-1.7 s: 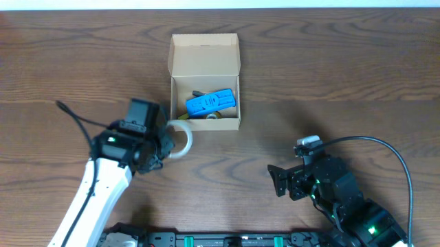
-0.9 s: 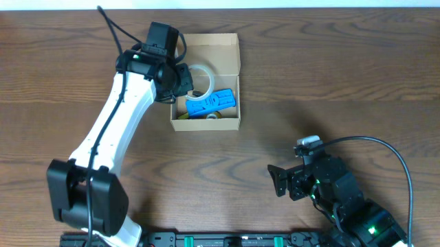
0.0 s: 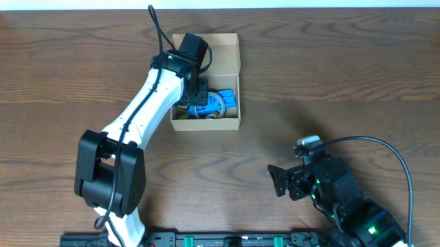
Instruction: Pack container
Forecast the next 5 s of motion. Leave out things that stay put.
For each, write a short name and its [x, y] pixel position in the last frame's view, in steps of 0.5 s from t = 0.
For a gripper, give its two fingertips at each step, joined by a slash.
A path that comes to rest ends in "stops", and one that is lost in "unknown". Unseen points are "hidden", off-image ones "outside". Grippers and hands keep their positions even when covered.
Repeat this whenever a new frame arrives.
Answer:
robot's left gripper: [186, 99]/[202, 100] [178, 99]/[209, 100] [171, 87]/[205, 87] [126, 67]/[134, 63] [124, 57]/[124, 57] [148, 66]/[148, 66] [163, 63]/[164, 63] [169, 61]/[169, 61] [172, 56]/[172, 55] [172, 48]/[172, 47] [174, 53]/[174, 53]
robot's right gripper: [270, 167]/[302, 156] [270, 167]/[302, 156] [266, 154]/[299, 142] [276, 84]/[276, 84] [281, 59]/[281, 59] [262, 68]/[262, 68] [249, 66]/[249, 66] [233, 66]/[233, 66] [229, 54]/[229, 54] [227, 55]/[227, 55] [230, 50]/[230, 50]

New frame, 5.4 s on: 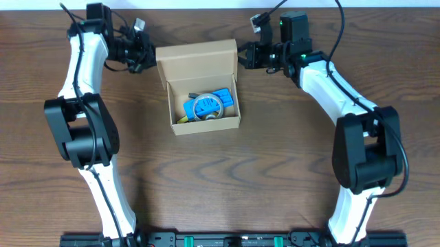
cardboard box with hinged lid: [201, 86] [204, 104] stops
robot's left gripper: [167, 57]/[167, 57] [149, 58]/[149, 58] [128, 73]/[129, 72] [126, 74]/[126, 73] [112, 76]/[135, 64] [101, 70]/[134, 55] [76, 69]/[119, 57] [80, 151]/[126, 142] [91, 216]/[133, 205] [70, 212]/[117, 200] [83, 178]/[126, 172]
robot's right gripper: [230, 55]/[230, 55] [222, 78]/[222, 78] [202, 111]/[202, 111] [202, 113]/[202, 113] [191, 111]/[218, 99] [207, 106]/[239, 88] [261, 135]/[296, 111] [287, 162]/[325, 136] [289, 170]/[325, 145] [291, 179]/[326, 154] [291, 179]/[326, 154]

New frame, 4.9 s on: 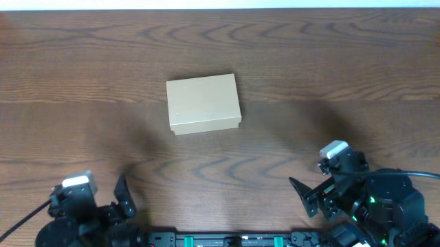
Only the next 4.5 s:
robot's left gripper: [79, 181]/[124, 174] [98, 170]/[138, 168] [112, 170]/[148, 170] [114, 174]/[148, 174] stops
robot's right gripper: [291, 179]/[326, 154] [291, 179]/[326, 154] [291, 179]/[326, 154] [291, 179]/[326, 154] [291, 179]/[326, 154] [305, 159]/[345, 146] [308, 159]/[345, 155] [308, 162]/[343, 161] stops

